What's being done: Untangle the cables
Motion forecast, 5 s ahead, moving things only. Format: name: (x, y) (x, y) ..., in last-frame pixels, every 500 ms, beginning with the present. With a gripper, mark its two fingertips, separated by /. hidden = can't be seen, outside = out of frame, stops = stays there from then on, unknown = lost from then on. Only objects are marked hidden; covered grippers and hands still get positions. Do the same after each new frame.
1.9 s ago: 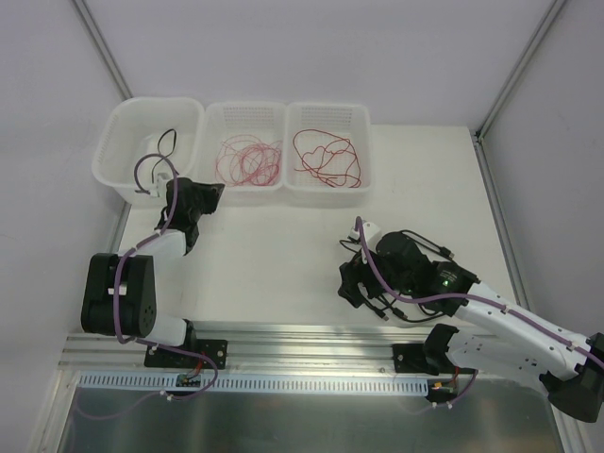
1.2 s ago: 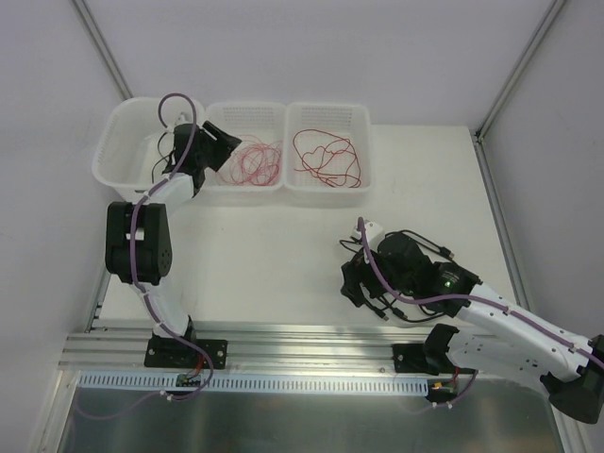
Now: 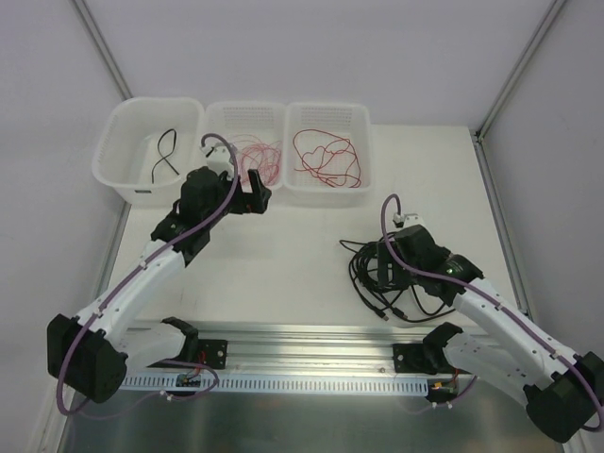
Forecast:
black USB cable: (389, 277) (386, 277) (334, 280) (318, 283) (319, 283) (320, 282) (319, 271) (315, 264) (302, 260) (276, 261) (256, 248)
thick black cable: (410, 270) (406, 271) (351, 270) (336, 270) (337, 270) (338, 269) (344, 262) (352, 257) (346, 255) (350, 253) (374, 245)
coiled black cable: (382, 267) (379, 266) (333, 273) (321, 274) (323, 276) (326, 276) (341, 273) (348, 265) (334, 263) (327, 261) (337, 261)
robot's left gripper: (238, 187)/(270, 190) (258, 257)/(285, 265) (255, 261)/(282, 266) (262, 262)/(288, 274) (295, 268)/(310, 294) (307, 274)/(310, 277) (271, 239)/(272, 240) (264, 241)/(265, 241) (274, 228)/(275, 229) (257, 228)/(258, 229) (194, 206)/(195, 207)
robot's right gripper: (379, 274)/(408, 271) (388, 279)/(401, 279) (340, 270)/(340, 270) (330, 271)/(330, 271) (330, 272)/(330, 272) (330, 273)/(330, 273) (368, 273)/(368, 273) (372, 273)/(388, 268) (321, 271)/(339, 260) (321, 277)/(326, 274) (368, 267)/(372, 266)

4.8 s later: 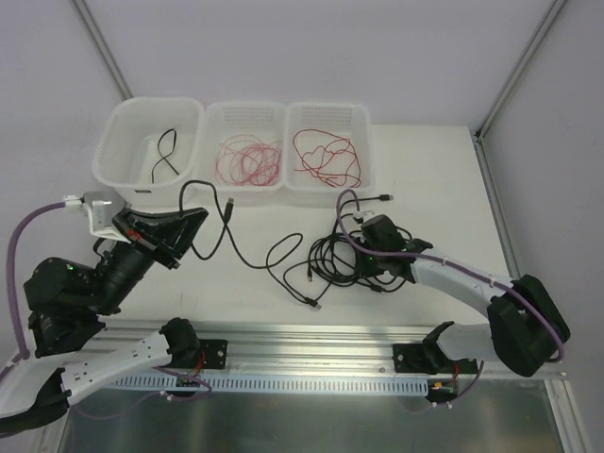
black USB cable: (254, 247) (260, 249) (262, 249) (249, 241) (247, 251) (244, 259) (243, 257) (268, 229) (288, 211) stops
thick black cable: (369, 244) (385, 248) (398, 250) stops
robot's left gripper: (205, 208)/(206, 209) (220, 209)/(221, 210) (233, 205)/(233, 205) (221, 186)/(222, 187) (212, 192)/(213, 192) (225, 214)/(226, 214) (218, 218)/(219, 218) (223, 223)/(224, 223) (247, 222)/(248, 222) (271, 202)/(272, 202) (283, 207)/(290, 207)
robot's right gripper: (355, 270)/(358, 270) (339, 268)/(355, 259) (279, 272)/(292, 260) (246, 280)/(254, 270) (247, 297)/(254, 289) (267, 318)/(273, 310) (271, 306)/(271, 306) (305, 217)/(305, 217) (304, 229)/(304, 229) (296, 226)/(296, 226) (296, 229)/(296, 229)

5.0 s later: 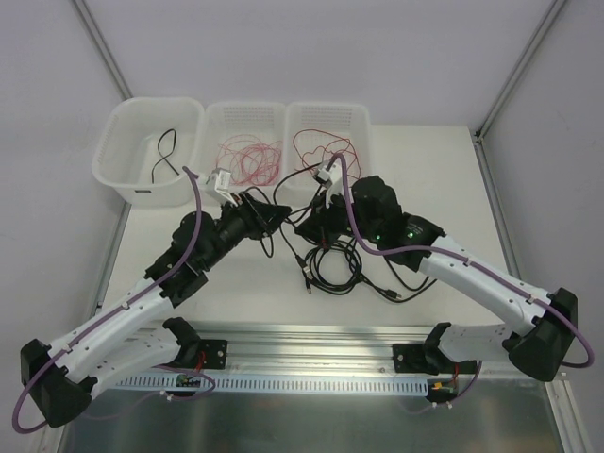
black USB cable: (292, 213) (290, 213) (291, 211) (293, 211) (294, 217) (291, 237) (299, 246) (301, 248) (302, 245) (297, 232) (265, 193)
robot's left gripper: (282, 207)/(289, 206) (275, 212)/(285, 210) (283, 209)/(290, 207) (281, 203)/(289, 201) (285, 199)/(292, 197) (275, 213)/(289, 211) (264, 235)/(294, 239) (286, 236)/(313, 254) (295, 242)/(313, 252) (303, 244)/(303, 245) (283, 183)/(285, 184)
robot's right gripper: (296, 229)/(296, 229) (295, 226)/(295, 226) (291, 228)/(291, 228) (297, 243)/(303, 237) (304, 247)/(316, 234) (333, 253)/(359, 233) (348, 259)/(376, 240) (350, 266)/(378, 248) (353, 270)/(381, 252) (353, 271)/(381, 253) (359, 272)/(388, 254)

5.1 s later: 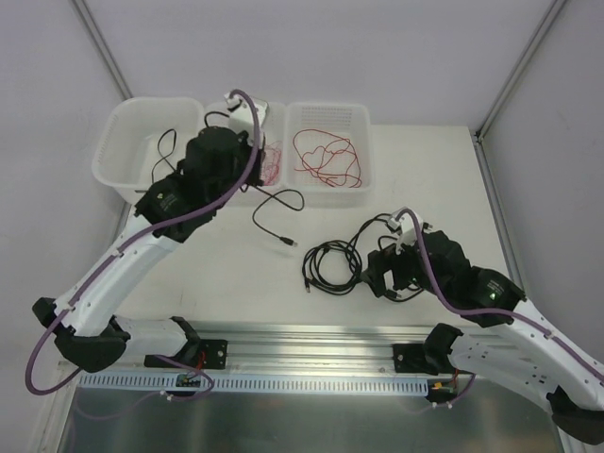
black USB cable: (253, 179) (156, 74) (89, 66) (130, 105) (138, 126) (144, 147) (150, 165) stops
thick black cable: (395, 252) (395, 252) (395, 252) (395, 252) (395, 252) (395, 252) (395, 252) (396, 253) (395, 256) (379, 249) (345, 248)
robot's left gripper: (263, 152)/(264, 153) (163, 60)/(165, 60) (130, 62)/(131, 62) (156, 100)/(157, 100) (151, 131)/(169, 128) (148, 141)/(181, 133) (224, 195)/(255, 196) (240, 254)/(267, 259) (240, 255)/(267, 262) (239, 256)/(266, 263) (245, 244)/(269, 241)
robot's right gripper: (363, 274)/(392, 256) (366, 276)/(395, 258) (362, 281)/(389, 261) (358, 292)/(382, 272) (355, 293)/(380, 272) (358, 289)/(385, 272) (365, 282)/(393, 275) (360, 288)/(379, 284) (370, 289)/(371, 288) (365, 248)/(366, 248) (337, 261)/(337, 260)

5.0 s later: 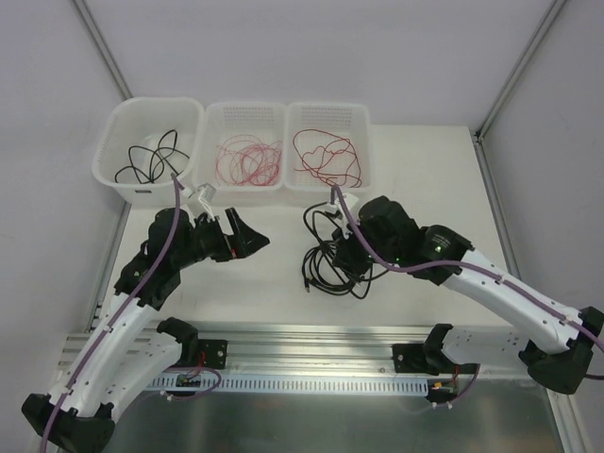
thick black cable: (343, 248) (307, 242) (296, 238) (292, 230) (281, 178) (224, 117) (162, 122) (145, 139) (141, 153) (139, 156) (138, 158)
robot's left gripper: (245, 242)/(268, 238) (267, 241)/(287, 229) (282, 233)/(283, 232) (279, 230)/(281, 230) (265, 184)/(267, 186) (204, 109)/(208, 110) (142, 94)/(145, 94) (147, 119)/(149, 118) (146, 156)/(165, 141) (118, 148)/(145, 126) (169, 176)/(202, 163)
robot's right gripper: (334, 261)/(335, 260) (300, 259)/(301, 258) (292, 263)/(292, 262) (288, 276)/(303, 253) (344, 280)/(368, 250) (368, 281)/(395, 256) (368, 287)/(395, 262) (369, 292)/(395, 266) (362, 293)/(387, 267) (358, 292)/(384, 267) (361, 278)/(388, 266)

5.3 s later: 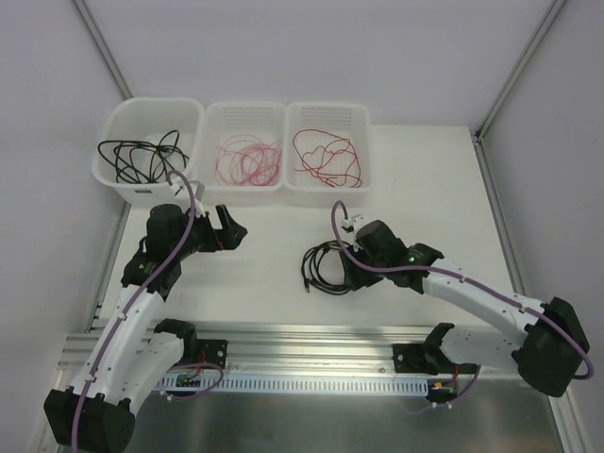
coiled black cable: (333, 267) (332, 267) (328, 259) (320, 238) (325, 250) (321, 261) (314, 267) (311, 268) (310, 268) (305, 264) (297, 257)
robot's left gripper: (216, 229)/(245, 228) (218, 244)/(246, 243) (219, 245)/(247, 245) (223, 247)/(250, 246) (248, 250)/(265, 255) (268, 253)/(284, 259) (274, 247)/(288, 245) (283, 250)/(298, 242) (283, 249)/(294, 243) (292, 246)/(293, 245) (285, 242)/(286, 242)
robot's right gripper: (345, 281)/(359, 274) (318, 284)/(325, 278) (319, 284)/(319, 284) (310, 252)/(310, 252) (316, 259)/(316, 259) (308, 264)/(308, 264) (299, 265)/(299, 265) (290, 270)/(290, 270) (292, 267)/(292, 267) (290, 272)/(293, 267) (311, 266)/(329, 248)

